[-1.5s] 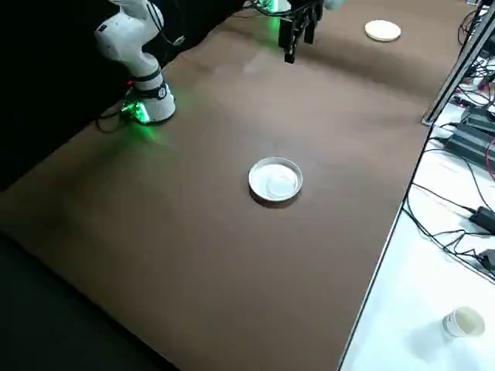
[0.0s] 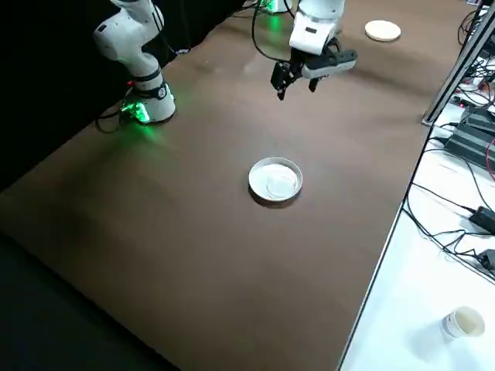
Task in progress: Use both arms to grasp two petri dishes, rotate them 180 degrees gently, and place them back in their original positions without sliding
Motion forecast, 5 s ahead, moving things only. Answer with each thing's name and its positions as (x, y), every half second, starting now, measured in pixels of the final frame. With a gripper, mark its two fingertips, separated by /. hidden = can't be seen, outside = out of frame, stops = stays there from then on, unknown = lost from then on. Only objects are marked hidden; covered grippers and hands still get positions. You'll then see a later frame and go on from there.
robot's left gripper: outside outside outside (396, 7)/(414, 9) (392, 20)/(404, 23) (393, 28)/(401, 30) (391, 30)/(398, 32) (387, 31)/(394, 33) (389, 32)/(393, 34) stops
robot's right gripper: (281, 100)/(310, 93) (288, 116)/(318, 118) (287, 148)/(315, 155) (285, 167)/(310, 177) (280, 178)/(303, 190) (279, 177)/(302, 190) (280, 177)/(303, 190) (281, 177)/(302, 189) (286, 178)/(298, 185) stops

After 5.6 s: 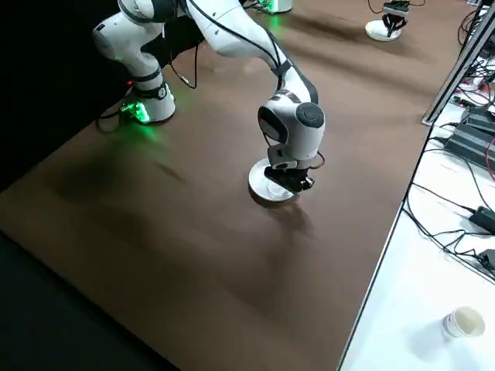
clear petri dish: (281, 184) (280, 184) (279, 184) (281, 180) (284, 177) stops
clear petri dish: (384, 31) (386, 28) (389, 26) (391, 27) (394, 29) (395, 29) (391, 29) (386, 29) stops
robot's left gripper: (389, 34)/(391, 35) (391, 33)/(392, 33) (399, 20)/(400, 20) (400, 17)/(400, 17) (394, 21)/(394, 20) (393, 25)/(392, 24) (386, 25)/(385, 25) (378, 26)/(377, 26) (376, 27)/(375, 26) (380, 27)/(374, 24) (393, 19)/(379, 14)
robot's right gripper: (286, 185)/(294, 189) (285, 186)/(292, 190) (289, 188)/(290, 188) (292, 186)/(293, 186) (298, 180)/(299, 180) (297, 176)/(298, 176) (299, 170)/(300, 170) (300, 165)/(301, 165) (301, 167)/(302, 167) (294, 164)/(295, 163) (292, 156)/(292, 155)

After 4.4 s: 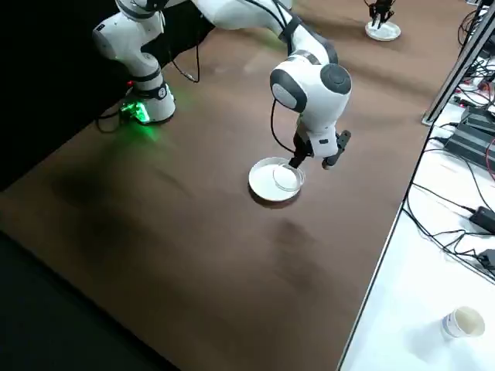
clear petri dish: (288, 177) (287, 177) (286, 178) (285, 178) (283, 181) (281, 184) stops
robot's left gripper: (378, 27)/(374, 25) (392, 20)/(378, 15) (389, 17)/(387, 9) (388, 14)/(395, 6) outside outside outside outside outside outside outside
robot's right gripper: (297, 165)/(297, 164) (292, 157)/(292, 156) (285, 158)/(285, 157) (275, 165)/(274, 164) (275, 172)/(274, 171) (272, 173)/(271, 172) (274, 175)/(263, 164) (304, 161)/(289, 139) (314, 145)/(316, 119) (314, 102)/(329, 81) (283, 54)/(305, 36)

